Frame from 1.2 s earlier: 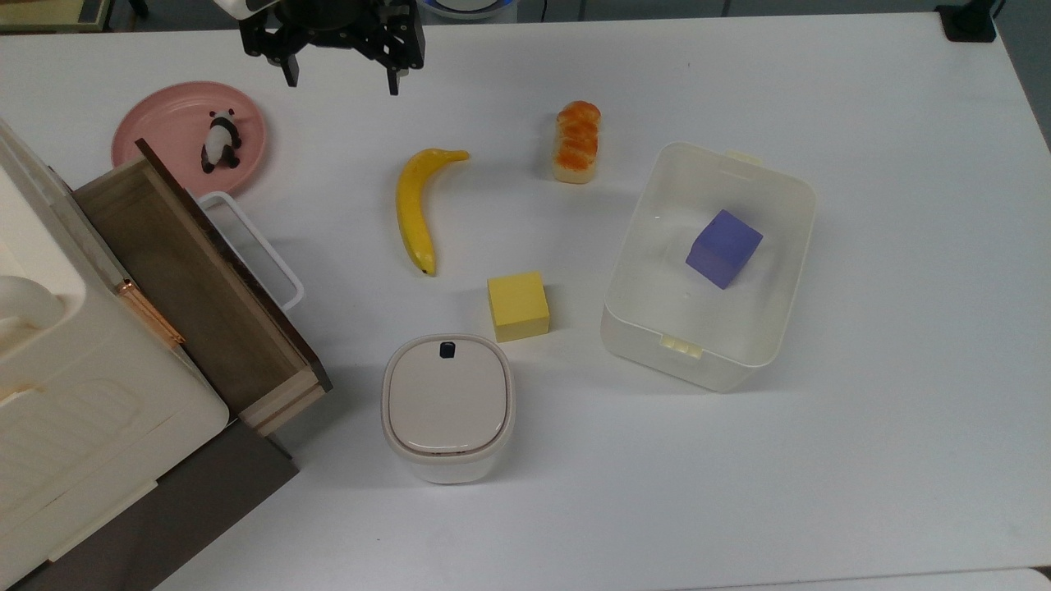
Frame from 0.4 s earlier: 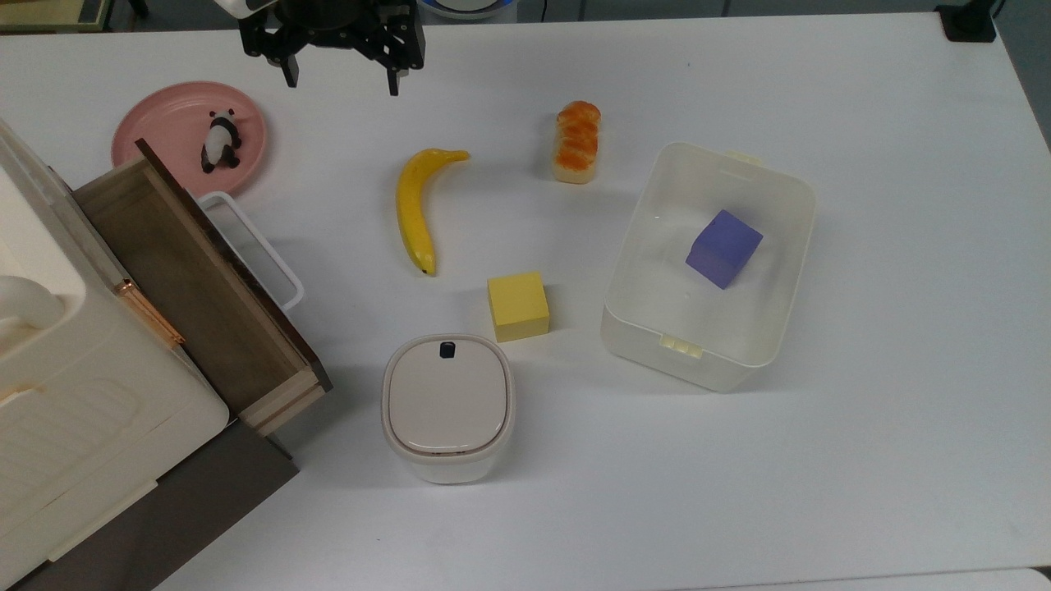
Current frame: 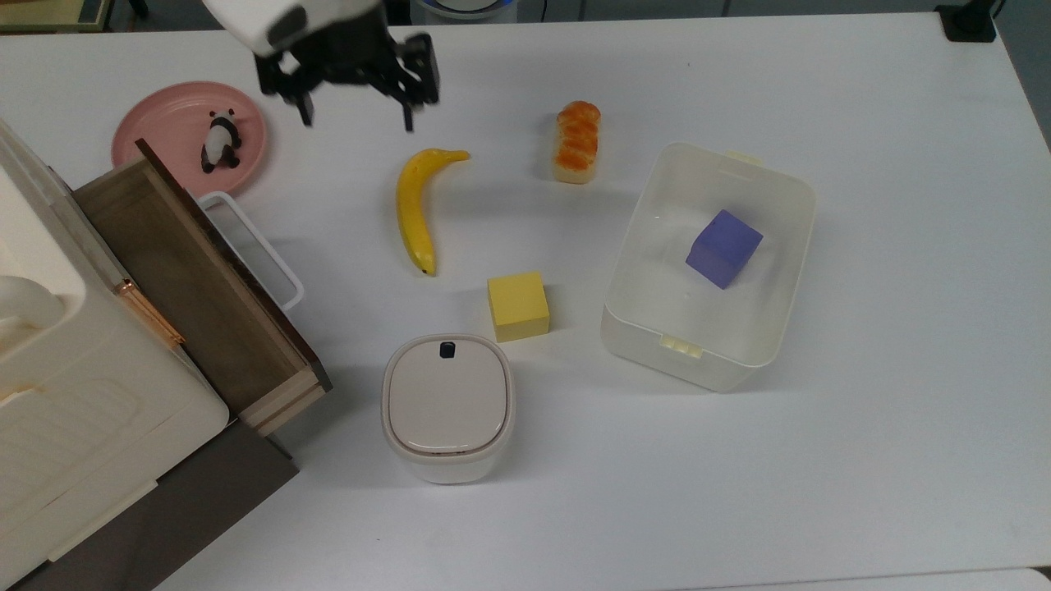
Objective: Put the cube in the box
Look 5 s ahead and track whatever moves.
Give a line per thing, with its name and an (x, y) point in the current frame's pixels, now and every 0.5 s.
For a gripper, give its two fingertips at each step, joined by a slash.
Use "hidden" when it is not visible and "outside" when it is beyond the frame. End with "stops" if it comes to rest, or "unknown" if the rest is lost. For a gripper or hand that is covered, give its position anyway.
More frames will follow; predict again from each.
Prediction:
yellow cube: (519, 305) (519, 305) (521, 307) (524, 311) (520, 312) (515, 312) (509, 307) (557, 255) (666, 230) (685, 262) (660, 307)
black robot gripper: (307, 125)/(409, 131) (440, 233)/(529, 223) (484, 285)/(566, 272) (484, 309)/(564, 298) (480, 315)/(557, 299) (474, 318)/(543, 300) (482, 307)/(534, 292) (524, 253)/(582, 233) (634, 230)/(697, 211) (668, 221)/(747, 204) (577, 190)/(673, 184)

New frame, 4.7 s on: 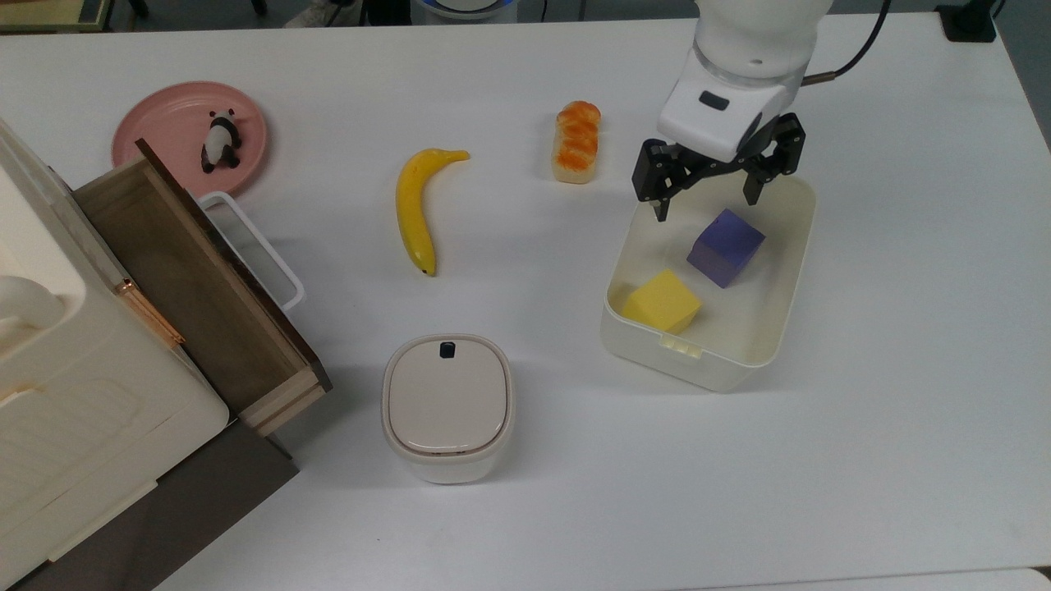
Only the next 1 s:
black robot gripper: (662, 220)/(752, 204) (507, 165)/(608, 168) (379, 136)/(479, 153)

